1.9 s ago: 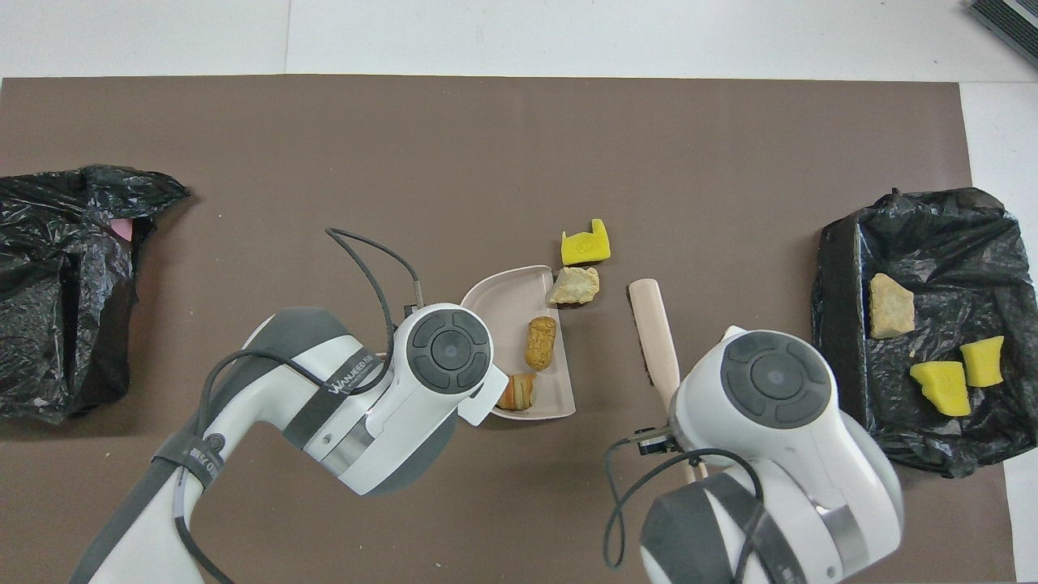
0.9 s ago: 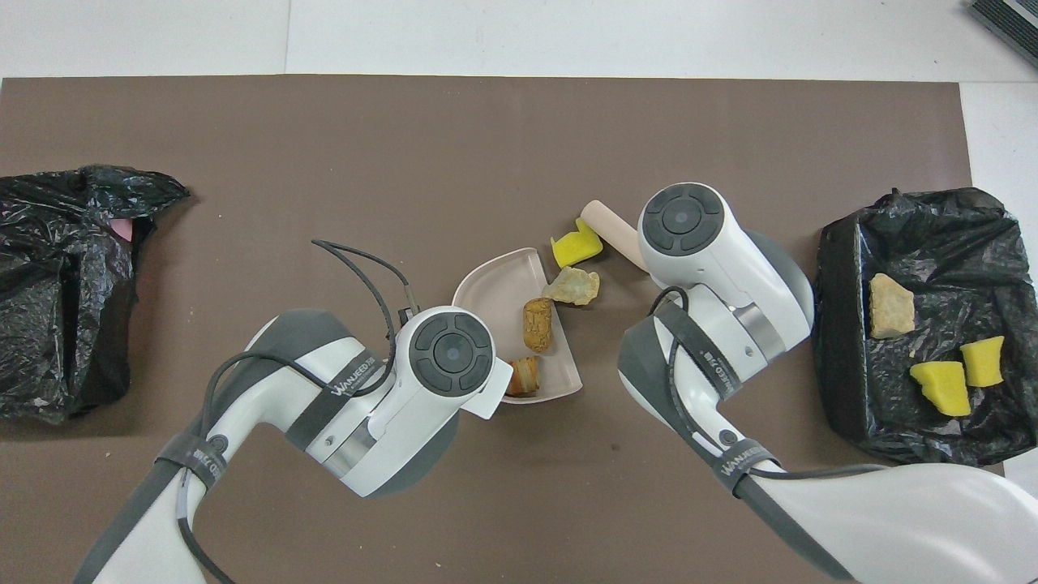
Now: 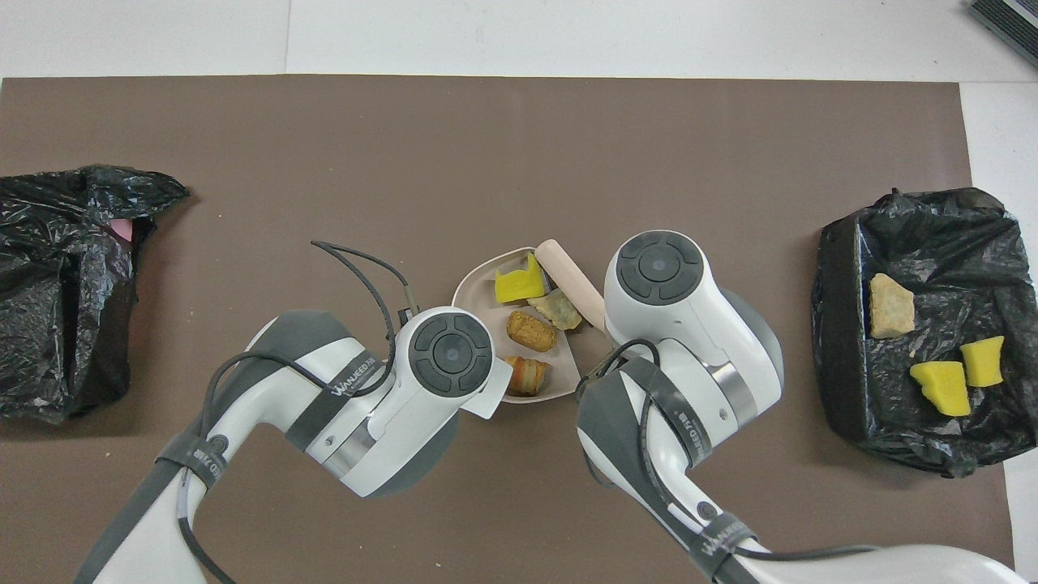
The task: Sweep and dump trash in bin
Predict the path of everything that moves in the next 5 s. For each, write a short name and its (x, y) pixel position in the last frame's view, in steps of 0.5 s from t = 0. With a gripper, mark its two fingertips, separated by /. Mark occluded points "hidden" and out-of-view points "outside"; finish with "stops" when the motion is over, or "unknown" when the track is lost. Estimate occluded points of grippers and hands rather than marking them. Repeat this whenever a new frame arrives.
pale pink dustpan: (487, 336) (488, 334) (488, 333) (483, 336) (478, 339) (466, 336) (420, 322) (273, 289) (98, 276) (8, 276) (3, 308)
beige hand brush: (603, 315) (611, 324) (620, 331) (620, 335) (567, 359) (569, 361) (612, 378) (552, 467) (542, 508) stops
yellow sponge piece: (519, 281) (522, 283) (522, 287) (516, 291) (508, 295) (499, 292) (460, 279) (315, 244) (133, 227) hidden hidden
pale beige food chunk: (556, 307) (562, 308) (565, 310) (556, 319) (528, 331) (519, 328) (482, 315) (338, 286) (157, 264) (7, 258) hidden
brown oval nugget: (532, 331) (534, 335) (533, 339) (524, 346) (511, 352) (500, 349) (453, 334) (306, 304) (129, 294) (0, 297) hidden
orange striped pastry piece: (524, 376) (525, 375) (524, 375) (515, 381) (503, 384) (493, 381) (443, 369) (299, 346) (132, 336) (0, 334) hidden
robot's left gripper: (420, 368)/(414, 347) (422, 365)/(416, 344) (422, 360)/(418, 339) (414, 357)/(411, 336) (407, 360)/(404, 339) (387, 351)/(385, 330) (338, 327)/(337, 305) (178, 302)/(178, 278) outside outside outside
robot's right gripper: (630, 378)/(616, 388) (654, 369)/(639, 379) (658, 371)/(645, 381) (640, 381)/(626, 389) (591, 411)/(575, 417) (604, 421)/(587, 427) (648, 448)/(628, 452) (569, 536)/(549, 537) (552, 570)/(535, 571) (555, 571)/(537, 572) (569, 562)/(518, 568)

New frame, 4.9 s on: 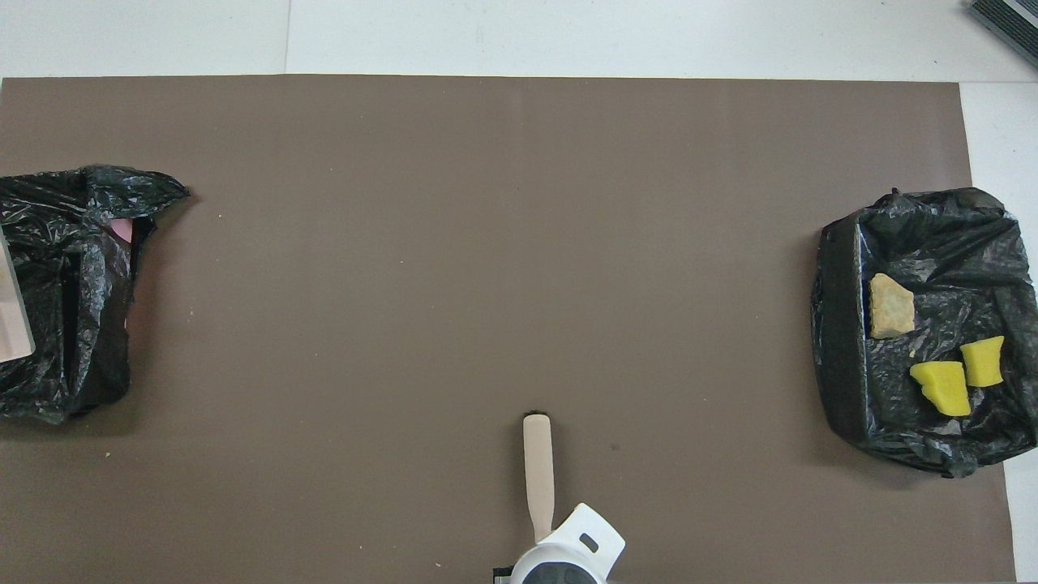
pale pink dustpan: (3, 308) hidden hidden hidden hidden (3, 298) (133, 251) (264, 233) (393, 230) (496, 231) (514, 245)
brown oval nugget: hidden hidden (19, 336) (34, 340) (41, 342) (41, 342) (41, 342) hidden hidden (41, 342) (41, 342)
robot's left gripper: outside outside outside outside outside outside (32, 304)/(14, 281) (236, 309)/(214, 295) (417, 302)/(395, 295) (501, 302)/(480, 299) (521, 310)/(501, 307)
robot's right gripper: (563, 568)/(526, 572) (598, 470)/(533, 469) (700, 354)/(631, 348) (742, 313)/(664, 304) (861, 271)/(767, 267) outside/(939, 271) outside/(983, 272) outside/(967, 273) outside/(968, 285) outside/(994, 332) outside/(994, 327)

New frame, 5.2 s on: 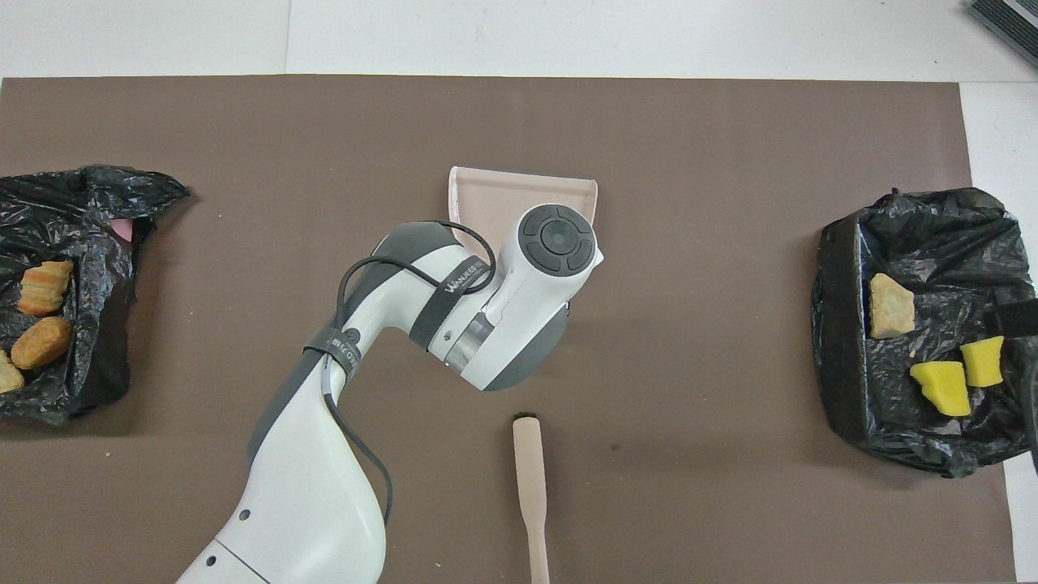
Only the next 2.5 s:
robot's left gripper: (521, 311)/(501, 309) (521, 290)/(463, 286) (389, 215)/(314, 215) (207, 216)/(115, 205) (116, 283)/(10, 267) (95, 289)/outside

